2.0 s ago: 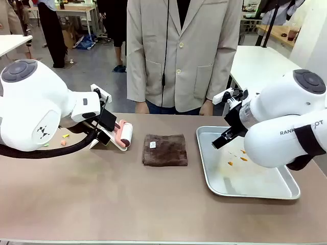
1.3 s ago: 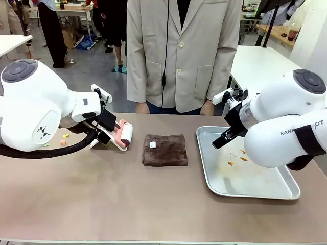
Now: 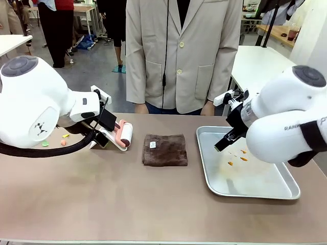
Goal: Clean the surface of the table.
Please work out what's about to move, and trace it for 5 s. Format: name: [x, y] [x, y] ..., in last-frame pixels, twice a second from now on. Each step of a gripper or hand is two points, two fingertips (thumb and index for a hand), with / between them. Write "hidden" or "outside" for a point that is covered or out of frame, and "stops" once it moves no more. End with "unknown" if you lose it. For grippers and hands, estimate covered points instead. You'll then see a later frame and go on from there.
robot's left gripper: [105, 146]/[86, 134] [89, 134]/[68, 127] [38, 103]/[29, 108] outside [7, 95]/[10, 114] outside/[4, 116] outside [26, 78]/[23, 95] [64, 88]/[54, 100] [65, 90]/[55, 101] [70, 87]/[59, 101]
robot's right gripper: [233, 137]/[217, 148] [253, 137]/[233, 139] [294, 120]/[286, 102] [326, 134]/outside outside outside [323, 131]/outside [264, 122]/[255, 106] [217, 128]/[197, 125] [210, 129]/[188, 128] [210, 133]/[187, 131]

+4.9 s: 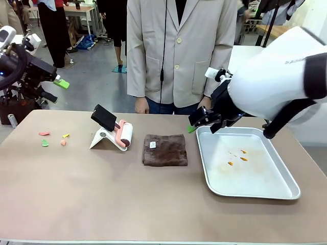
robot's left gripper: [67, 88]/[56, 100] [81, 91]/[68, 107] [95, 100]/[81, 115] [102, 109]/[87, 122] [108, 108]/[94, 122] [108, 108]/[94, 122] [108, 108]/[94, 122] [106, 107]/[93, 122] [105, 107]/[93, 121] [105, 107]/[92, 121] [103, 114]/[100, 117]
robot's right gripper: [210, 131]/[188, 129] [200, 134]/[177, 131] [189, 136]/[167, 133] [187, 138]/[165, 134] [186, 140]/[164, 136] [184, 141]/[162, 137] [188, 146]/[166, 144] [189, 149]/[167, 147] [188, 149]/[166, 147] [188, 149]/[166, 147] [180, 150]/[173, 150]

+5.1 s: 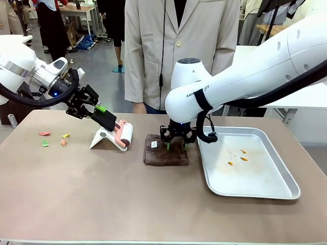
pink lint roller with black handle: [115, 128] [117, 124] [116, 120] [115, 115] [100, 108] [64, 97] [29, 97] [10, 109] [7, 113] stops
brown cloth: [166, 150] [168, 150] [168, 148] [169, 146] [174, 142] [185, 134] [232, 121] [281, 119] [286, 130] stops
robot's left gripper: [105, 111]/[97, 119] [103, 114]/[100, 117] [104, 113]/[101, 117] [104, 111]/[101, 115] [95, 99]/[93, 103] [51, 88]/[52, 94] outside outside outside stops
robot's right gripper: [184, 149]/[168, 148] [177, 148]/[173, 148] [176, 148]/[174, 148] [176, 146]/[174, 146] [171, 130]/[169, 128] [170, 111]/[170, 109] [234, 109]/[236, 106] [285, 109]/[286, 107] [292, 123]/[292, 120] stops

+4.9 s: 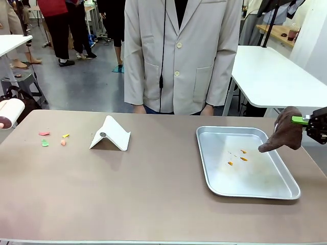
pink lint roller with black handle: [7, 113] [7, 113] [7, 113] [7, 113] [7, 115] [11, 120] [14, 126] [14, 131] [15, 134] [18, 134] [26, 132]
hand on the left: [145, 118]/[141, 123] [151, 108]/[150, 115] [99, 89]/[88, 96] [88, 100]/[69, 106] [89, 104]/[69, 109] [89, 105]/[69, 110] [89, 106]/[70, 112] [89, 107]/[69, 112] [88, 107]/[69, 113] [95, 107]/[77, 114] [127, 111]/[120, 117]
hand on the right: [201, 118]/[204, 124] [201, 118]/[205, 124] [201, 118]/[204, 124] [202, 118]/[205, 123] [202, 118]/[205, 124] [202, 118]/[205, 124] [202, 118]/[205, 124] [200, 118]/[204, 123] [197, 117]/[201, 122] [193, 116]/[197, 121] [190, 115]/[193, 121]
robot's left gripper: outside outside outside outside outside outside outside outside outside outside [0, 127]/outside

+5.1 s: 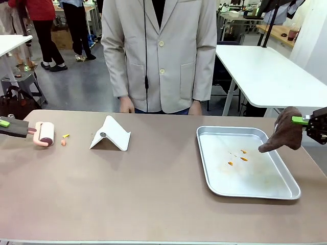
pink lint roller with black handle: [28, 131] [43, 131] [56, 128] [50, 125] [21, 124] [3, 135] [3, 138] stops
brown cloth: [285, 130] [285, 130] [285, 130] [285, 130] [285, 130] [285, 130] [285, 130] [285, 131] [286, 134] [282, 140] [273, 143]
red paper scrap: hidden [58, 122] hidden hidden [42, 116] [10, 130] [10, 133] stops
green paper scrap: hidden [59, 132] hidden hidden [41, 130] [3, 144] [3, 147] stops
hand on the left: [133, 112]/[128, 118] [127, 119]/[123, 124] [129, 116]/[125, 121] [132, 114]/[128, 119] [139, 114]/[135, 119] [144, 112]/[140, 118] [148, 113]/[144, 119] stops
hand on the right: [189, 115]/[193, 120] [191, 117]/[195, 122] [191, 114]/[195, 120] [188, 113]/[192, 119] [194, 113]/[198, 119] [200, 114]/[204, 120] [204, 115]/[207, 120] stops
robot's left gripper: [4, 127]/[2, 132] [21, 130]/[19, 134] [35, 130]/[33, 134] [33, 126]/[31, 130] outside outside outside stops
robot's right gripper: [291, 123]/[292, 120] [291, 123]/[291, 120] [291, 123]/[291, 120] [291, 123]/[291, 121] [291, 123]/[291, 121] [291, 123]/[291, 121] [291, 123]/[291, 121] [291, 123]/[291, 121] [291, 125]/[291, 122] [286, 132]/[286, 130] [275, 134]/[273, 133]

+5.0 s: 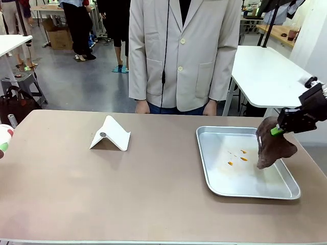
brown cloth: [273, 143] [278, 145] [266, 150] [256, 153] [249, 154] [239, 156] [229, 157] [227, 158] [230, 158] [243, 158] [259, 157]
robot's right gripper: [275, 134]/[273, 133] [279, 137]/[277, 137] [266, 143]/[264, 142] [251, 151]/[249, 150] [244, 152]/[242, 151] [231, 153]/[230, 152] [219, 158]/[217, 158] [216, 162]/[214, 162] [220, 161]/[218, 161] [234, 158]/[232, 158] [253, 156]/[251, 156]

